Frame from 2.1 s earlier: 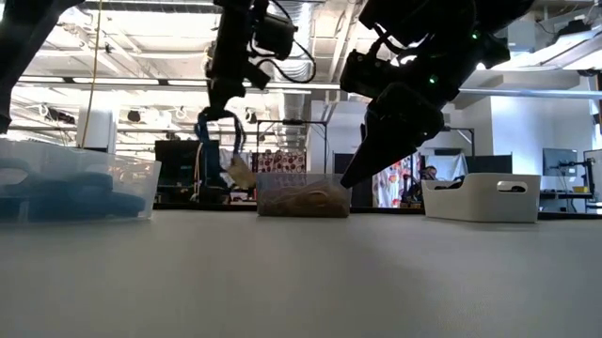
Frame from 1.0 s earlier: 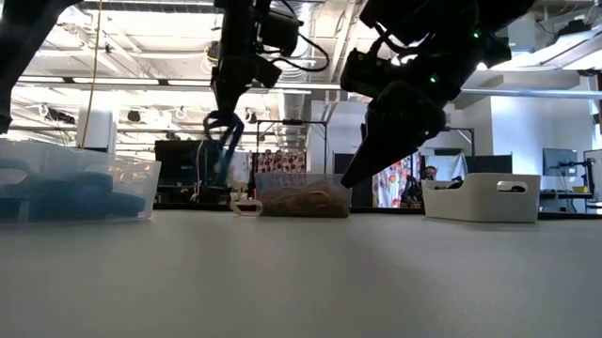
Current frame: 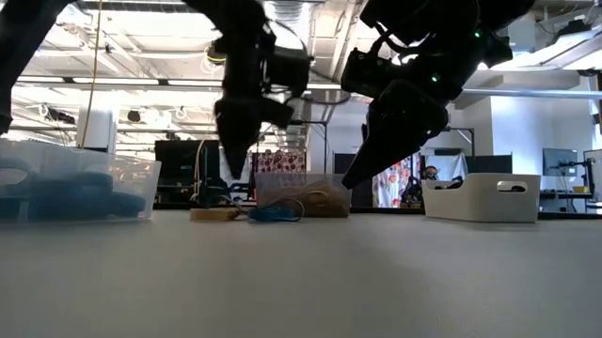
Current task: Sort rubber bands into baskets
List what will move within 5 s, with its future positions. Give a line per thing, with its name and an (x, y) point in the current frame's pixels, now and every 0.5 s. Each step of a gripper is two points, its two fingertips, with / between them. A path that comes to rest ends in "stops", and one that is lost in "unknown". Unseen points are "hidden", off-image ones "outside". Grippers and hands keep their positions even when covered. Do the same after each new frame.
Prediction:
blue rubber band: (263, 207) (263, 208) (260, 202) (254, 154) (255, 95) (248, 95) (223, 104) (196, 105) (109, 140) (62, 161) (75, 184)
blue rubber band: (270, 214) (270, 214) (265, 214) (256, 194) (253, 183) (257, 212) stops
robot's left gripper: (234, 176)/(233, 175) (224, 201)/(221, 204) (220, 197)/(220, 197) (233, 123)/(233, 123) (265, 50)/(265, 50) (258, 67)/(258, 67) (227, 91)/(227, 91) (182, 77)/(182, 77) (92, 124)/(92, 124) (24, 138)/(24, 138) (55, 140)/(53, 134)
robot's right gripper: (344, 185)/(344, 185) (343, 185)/(344, 185) (343, 185)/(344, 185) (343, 186)/(344, 185) (343, 186)/(344, 185) (344, 185)/(344, 185) (345, 186)/(345, 185) (342, 183)/(342, 183) (334, 176)/(336, 177) stops

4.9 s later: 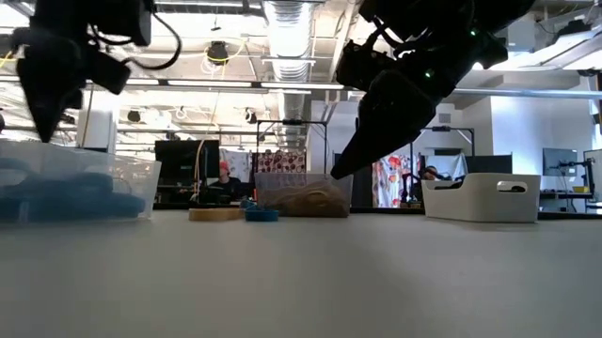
tan rubber band: (217, 214) (217, 214) (217, 214) (217, 214) (217, 214) (217, 214) (217, 214) (217, 214) (220, 204) (239, 175) (268, 135)
robot's left gripper: (37, 139)/(35, 136) (122, 150)/(120, 146) (194, 164)/(195, 170) (200, 215)/(196, 224) (214, 151)/(213, 153) (192, 101)/(193, 96) (196, 175)/(192, 180) (205, 206)/(202, 211) (203, 218)/(202, 218) (257, 140)/(257, 140) (284, 106)/(284, 106)
robot's right gripper: (332, 176)/(334, 177) (329, 172)/(331, 174) (329, 194)/(331, 193) (327, 206)/(329, 204) (329, 164)/(330, 167) (373, 36)/(366, 54) (390, 113)/(384, 118) (375, 167)/(364, 169) (375, 166)/(363, 168) (378, 98)/(365, 106) (396, 52)/(383, 61)

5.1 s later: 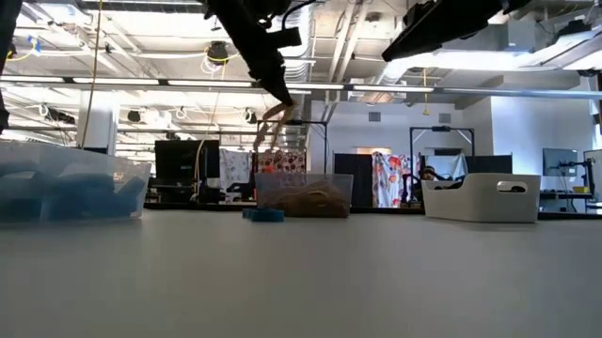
blue rubber band: (263, 215) (263, 215) (263, 215) (263, 215) (263, 215) (263, 215) (263, 215) (263, 215) (263, 215) (249, 196) (184, 115)
tan rubber band: (274, 127) (285, 160) (298, 179) (303, 180) (303, 192) stops
robot's left gripper: (288, 105)/(288, 105) (297, 130)/(297, 130) (317, 160)/(317, 160) (323, 158)/(324, 159) (318, 145)/(323, 149) (283, 154)/(278, 151) (281, 176)/(278, 182) (280, 200)/(288, 206) (266, 224)/(271, 226) (259, 204)/(259, 204) (190, 92)/(190, 92)
robot's right gripper: (397, 50)/(384, 58) (392, 58)/(380, 64) (397, 66)/(385, 72) (397, 74)/(386, 80) (403, 73)/(390, 79) (415, 71)/(398, 78) (421, 63)/(402, 72) (423, 59)/(404, 69) (431, 54)/(409, 65) (429, 47)/(408, 60) (430, 23)/(406, 39)

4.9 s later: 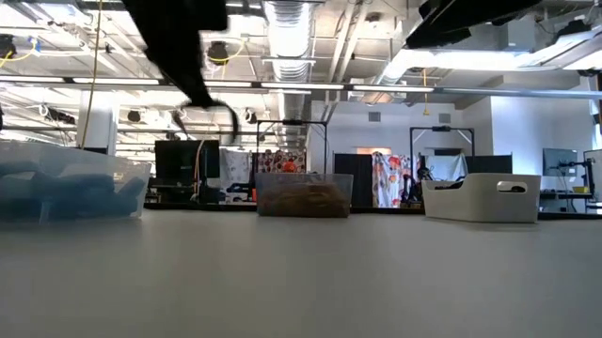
blue rubber band: (205, 118) (102, 100) (53, 135) (51, 146) (33, 169) (36, 176) (38, 182) stops
robot's left gripper: (208, 112)/(208, 112) (102, 71)/(102, 71) (46, 130)/(46, 130) (48, 140)/(48, 140) outside (10, 160)/outside (96, 105)/(86, 96) (156, 20)/(147, 6) (147, 47)/(139, 39) (167, 91)/(157, 81) (166, 126)/(157, 117)
robot's right gripper: (434, 29)/(410, 45) (422, 11)/(399, 28) (408, 56)/(387, 67) (401, 51)/(382, 63) (401, 49)/(381, 60) (400, 47)/(380, 59) (416, 29)/(392, 40) outside outside/(500, 2) (537, 13)/(502, 31) (503, 69)/(480, 79)

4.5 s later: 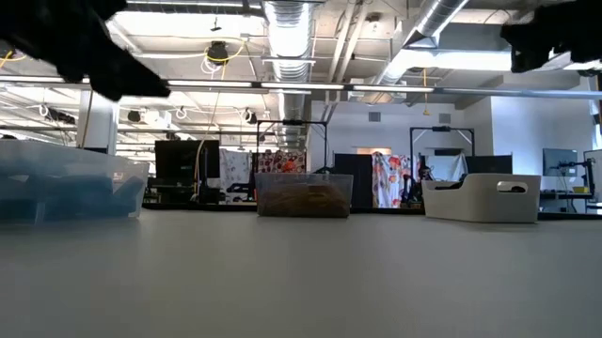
robot's left gripper: (167, 91)/(157, 81) (166, 126)/(157, 117) (168, 137)/(160, 134) (166, 147)/(160, 149) stops
robot's right gripper: (537, 13)/(502, 31) (503, 69)/(480, 79) (483, 82)/(467, 91) (475, 92)/(463, 102) stops

